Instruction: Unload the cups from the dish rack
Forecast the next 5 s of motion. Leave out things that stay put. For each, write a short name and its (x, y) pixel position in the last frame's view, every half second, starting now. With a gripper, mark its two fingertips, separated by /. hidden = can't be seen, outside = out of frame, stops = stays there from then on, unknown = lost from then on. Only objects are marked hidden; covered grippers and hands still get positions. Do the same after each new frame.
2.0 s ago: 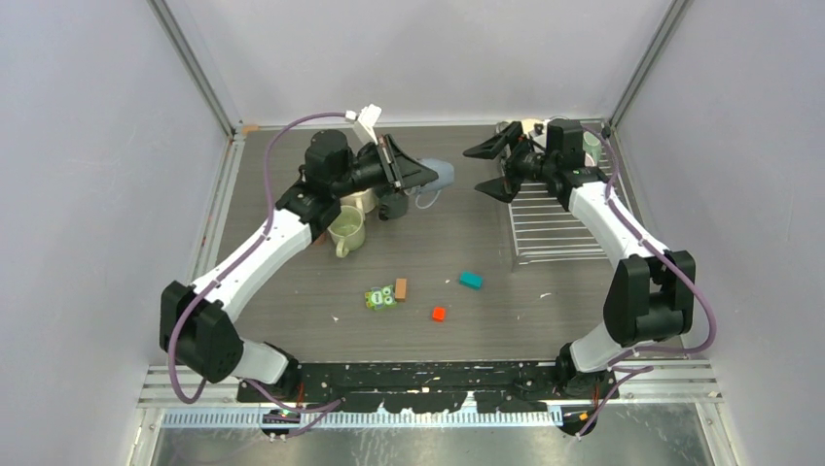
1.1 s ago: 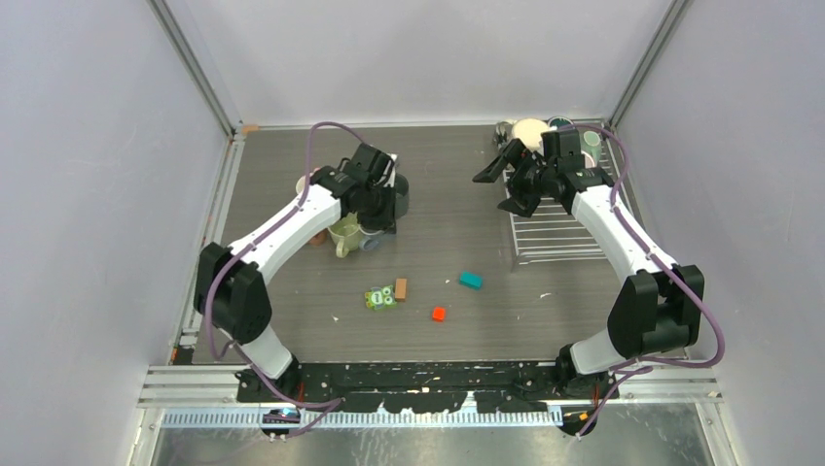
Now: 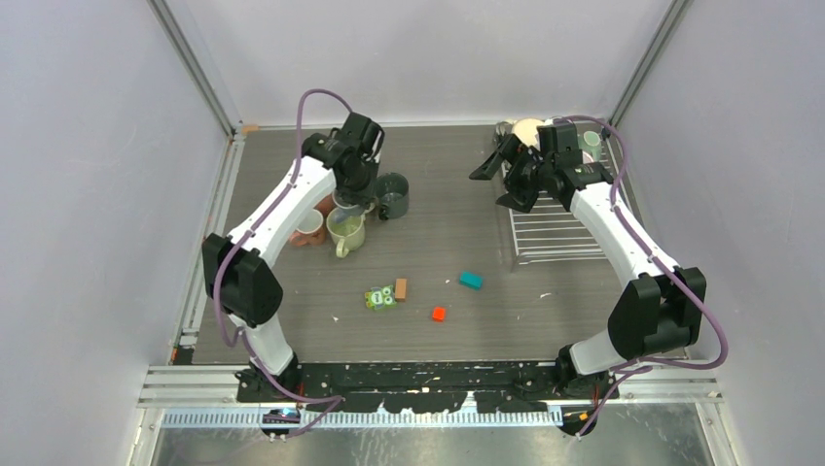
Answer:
small blue-grey mug: (348, 205) (344, 205) (342, 220) (344, 218) (347, 216) (347, 216) (347, 216) hidden hidden hidden hidden
robot's left gripper: (363, 205)/(367, 205) (357, 207)/(361, 207) (353, 220)/(357, 221) (356, 219)/(359, 220) (353, 212)/(366, 213) (346, 198)/(383, 202) (368, 213)/(405, 224) (376, 230)/(409, 242) stops
robot's right gripper: (471, 177)/(496, 200) (468, 179)/(494, 201) (467, 181)/(492, 203) (464, 184)/(490, 206) (464, 179)/(490, 201) (470, 172)/(499, 193) (514, 151)/(546, 173) (573, 130)/(600, 156) (576, 135)/(602, 157) (572, 147)/(597, 166) (570, 150)/(595, 169)

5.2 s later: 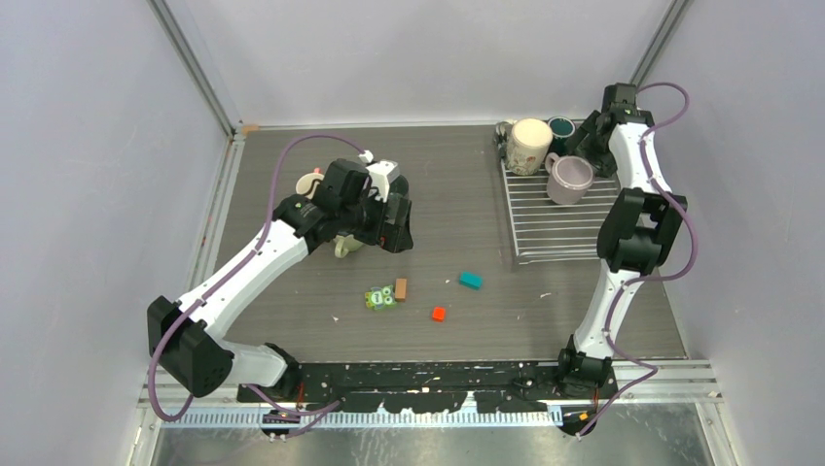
large mauve mug: (569, 179) (568, 178) (567, 178) (564, 180) (560, 184) (554, 194) (549, 205) stops
robot's right gripper: (570, 155)/(595, 174) (573, 158)/(598, 178) (567, 154)/(593, 174) (561, 158)/(589, 176) (549, 164)/(578, 181) (537, 178)/(566, 195) (539, 183)/(569, 201) (537, 146)/(572, 157) (506, 173)/(540, 169) (511, 193)/(537, 188) (525, 191)/(542, 188)

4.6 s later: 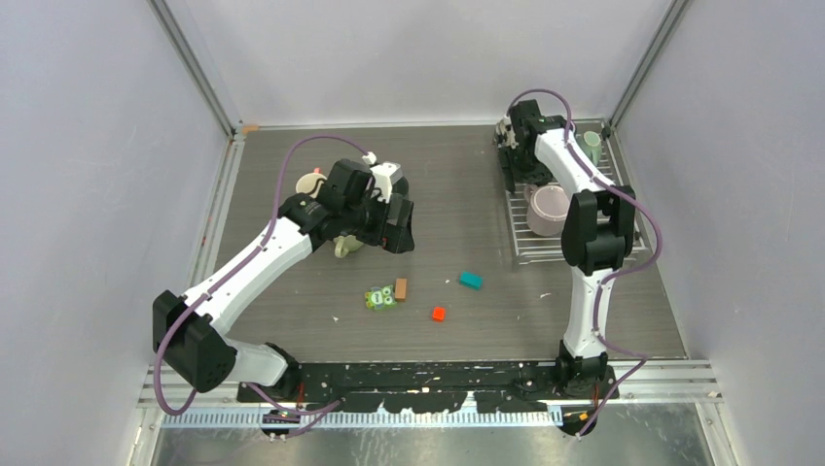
robot's right gripper: (514, 193)/(537, 188) (526, 191)/(544, 188) (528, 189)/(543, 187) (529, 195)/(540, 194) (536, 195)/(546, 194) (535, 200)/(549, 199) (537, 202)/(545, 202) (541, 192)/(549, 192) (543, 184)/(551, 184) stops

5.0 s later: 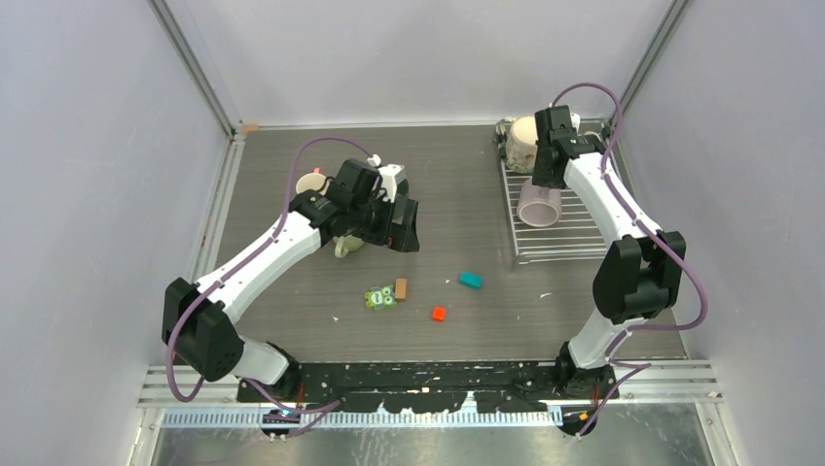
large mauve mug: (539, 203) (538, 193) (515, 188) (489, 196) (471, 206) (465, 210) (461, 210) (453, 198) (449, 197) (446, 210) (426, 215)
robot's left gripper: (385, 238)/(418, 247) (395, 221)/(427, 230) (421, 187)/(448, 200) (430, 166)/(443, 181) (442, 180)/(445, 192) (451, 196)/(450, 204) (454, 206)/(452, 208) (451, 198)/(450, 198) (449, 197)/(449, 197) (449, 211)/(450, 211) (432, 213)/(434, 214)
robot's right gripper: (543, 184)/(551, 185) (541, 176)/(549, 177) (520, 171)/(528, 170) (498, 177)/(506, 175) (477, 190)/(485, 187) (471, 193)/(478, 190) (467, 191)/(473, 188) (462, 181)/(468, 177) (459, 179)/(465, 175) (442, 174)/(474, 161) (475, 163)/(516, 161)

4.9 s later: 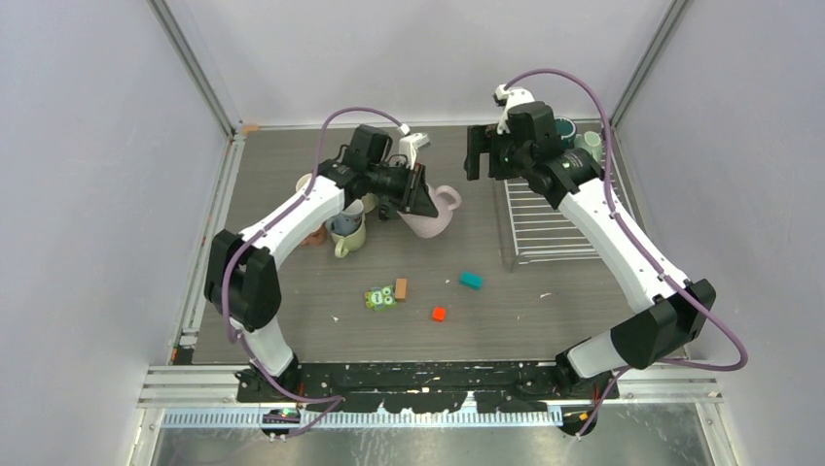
large mauve mug: (428, 212) (416, 225) (407, 231) (404, 233) stops
robot's left gripper: (436, 212)/(438, 213) (424, 233)/(427, 234) (420, 231)/(423, 233) (417, 236)/(420, 237) (414, 237)/(417, 238) (399, 227)/(422, 239) (404, 220)/(437, 235) (415, 233)/(446, 252) (414, 240)/(445, 259) stops
robot's right gripper: (467, 165)/(507, 160) (495, 157)/(537, 165) (495, 160)/(536, 171) (493, 165)/(533, 176) (488, 169)/(526, 181) (490, 174)/(529, 186) (518, 153)/(556, 170) (573, 126)/(603, 150) (584, 141)/(605, 157) (588, 151)/(603, 162) (587, 154)/(598, 161)

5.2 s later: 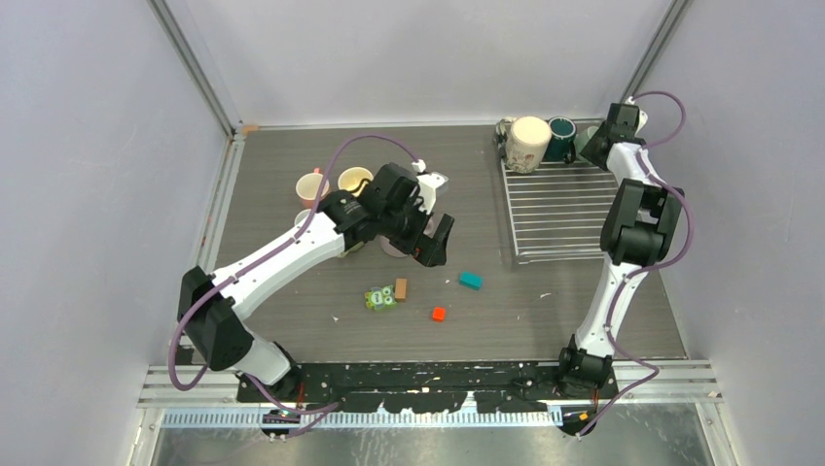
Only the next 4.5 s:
robot's right gripper: (587, 156)/(596, 162) (587, 156)/(600, 163) (586, 156)/(591, 158) (582, 168)/(586, 170) (580, 171)/(591, 176) (582, 162)/(591, 166) (585, 167)/(589, 168) (587, 168)/(591, 169) (600, 160)/(604, 162) (610, 150)/(614, 153)

